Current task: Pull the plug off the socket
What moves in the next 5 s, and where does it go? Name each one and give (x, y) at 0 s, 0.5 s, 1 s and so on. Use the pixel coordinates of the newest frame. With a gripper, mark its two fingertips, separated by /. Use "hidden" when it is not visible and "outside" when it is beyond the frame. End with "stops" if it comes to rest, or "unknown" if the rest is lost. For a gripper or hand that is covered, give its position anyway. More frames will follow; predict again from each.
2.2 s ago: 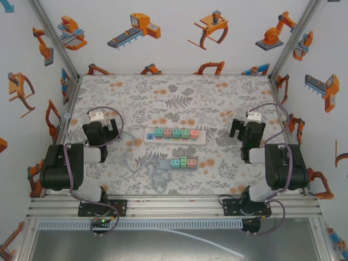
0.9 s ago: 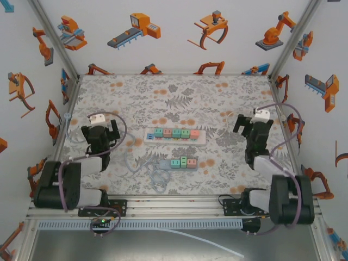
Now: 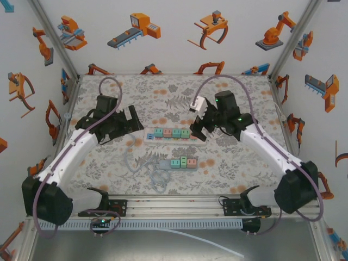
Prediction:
salmon pink plug: (194, 134) hidden hidden hidden hidden hidden (193, 126) (195, 104) (210, 98) (211, 102) (210, 105)
robot's left gripper: (122, 125)/(140, 119) (133, 129)/(149, 125) (138, 128)/(151, 125) (139, 129)/(151, 127) (140, 130)/(151, 127) (140, 130)/(150, 127) (135, 131)/(147, 129) (134, 119)/(148, 117) (135, 113)/(149, 117) (136, 116)/(149, 122) (137, 117)/(151, 122)
robot's right gripper: (187, 128)/(196, 111) (187, 139)/(190, 127) (186, 135)/(187, 129) (186, 135)/(187, 129) (187, 136)/(188, 131) (187, 136)/(188, 130) (187, 129)/(188, 122) (187, 103)/(191, 98) (218, 86)/(222, 89) (214, 92)/(217, 95) (213, 96)/(219, 101)

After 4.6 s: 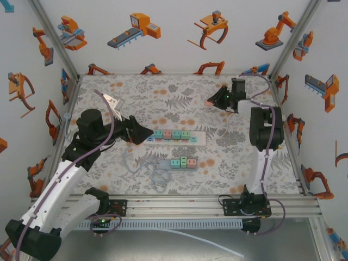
green plug: (185, 135) (185, 135) (185, 135) (185, 135) (185, 135) (185, 135) (185, 135) (185, 135) (185, 133) (183, 129) (182, 125)
robot's left gripper: (137, 116)/(150, 122) (137, 116)/(151, 121) (131, 117)/(147, 119) (120, 117)/(138, 114) (125, 126)/(142, 122) (131, 130)/(147, 127) (135, 132)/(148, 129) stops
robot's right gripper: (213, 94)/(217, 97) (214, 96)/(220, 102) (219, 87)/(226, 93) (197, 96)/(206, 91) (180, 127)/(183, 115) (179, 137)/(180, 128) (179, 135)/(180, 130) (179, 135)/(180, 130) (179, 135)/(180, 130) (179, 134)/(179, 129) (178, 129)/(179, 124)

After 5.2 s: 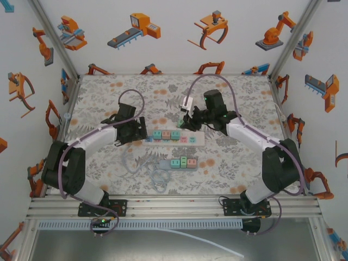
green plug: (182, 124) (192, 100) (206, 103) (208, 113) (211, 116) (214, 117) (214, 117) hidden hidden hidden hidden
robot's left gripper: (132, 132)/(145, 129) (136, 117)/(151, 116) (147, 116)/(157, 124) (147, 117)/(157, 126) (145, 115)/(157, 123) (133, 116)/(150, 119) (120, 123)/(138, 118) (122, 130)/(139, 125) (130, 131)/(146, 128) (134, 132)/(147, 129) (135, 132)/(147, 130)
robot's right gripper: (177, 122)/(178, 116) (197, 87)/(201, 86) (212, 94)/(215, 98) (214, 105)/(217, 108) (218, 108)/(222, 114) (224, 93)/(230, 97) (183, 108)/(188, 100) (171, 133)/(171, 123) (170, 137)/(170, 131) stops

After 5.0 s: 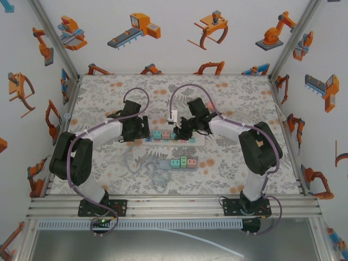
teal plug: (175, 135) (175, 134) (171, 123) (174, 108) (196, 95) (197, 102) (197, 106) (198, 107) (198, 107) (198, 107) hidden
robot's left gripper: (135, 132)/(147, 130) (135, 132)/(148, 130) (133, 132)/(147, 129) (130, 126)/(146, 123) (141, 115)/(155, 119) (145, 117)/(157, 123) (143, 118)/(156, 124) (140, 119)/(154, 124) (127, 119)/(145, 119) (122, 125)/(140, 121) (125, 130)/(142, 125)
robot's right gripper: (169, 135)/(170, 130) (169, 134)/(170, 129) (166, 125)/(167, 119) (167, 109)/(170, 103) (201, 84)/(205, 86) (203, 99)/(206, 102) (202, 97)/(205, 101) (203, 95)/(209, 101) (204, 80)/(211, 83) (171, 108)/(176, 97) (161, 130)/(162, 119)

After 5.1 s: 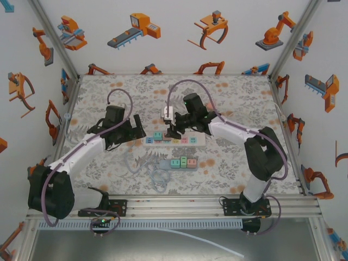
dusty pink plug: (166, 136) (166, 136) (166, 136) (166, 135) (166, 135) (166, 129) (166, 119) (171, 114) (184, 116) (197, 117) (199, 119)
robot's left gripper: (126, 131)/(143, 126) (129, 135)/(146, 131) (131, 138)/(146, 134) (132, 137)/(146, 133) (133, 136)/(146, 132) (133, 135)/(147, 132) (130, 136)/(145, 132) (131, 124)/(147, 121) (143, 118)/(154, 125) (145, 119)/(156, 126) (146, 121)/(158, 126)
robot's right gripper: (161, 133)/(161, 122) (161, 139)/(161, 132) (160, 138)/(160, 132) (159, 136)/(159, 130) (160, 134)/(161, 129) (161, 130)/(162, 125) (160, 124)/(161, 118) (177, 98)/(181, 96) (202, 106)/(206, 109) (200, 110)/(205, 114) (205, 108)/(211, 114)

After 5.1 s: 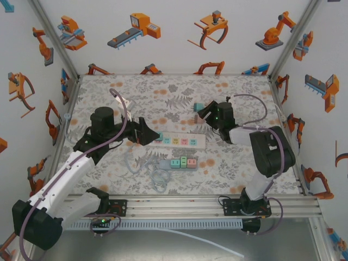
teal plug: (158, 136) (158, 136) (158, 136) (158, 136) (158, 136) (157, 136) (156, 135) (157, 124) (172, 101) (178, 104) (183, 107)
robot's left gripper: (145, 121)/(157, 126) (135, 121)/(151, 123) (123, 130)/(140, 126) (125, 135)/(142, 131) (130, 139)/(146, 134) (132, 138)/(146, 134) (132, 138)/(146, 134) (131, 138)/(147, 134) (134, 124)/(149, 123) (142, 128)/(154, 135) (145, 128)/(157, 134)
robot's right gripper: (206, 106)/(213, 113) (183, 104)/(194, 100) (157, 129)/(161, 117) (152, 136)/(154, 127) (152, 136)/(153, 131) (151, 136)/(152, 131) (150, 134)/(152, 129) (151, 126)/(153, 120) (181, 89)/(186, 89) (190, 98)/(193, 100) (188, 100)/(192, 103)

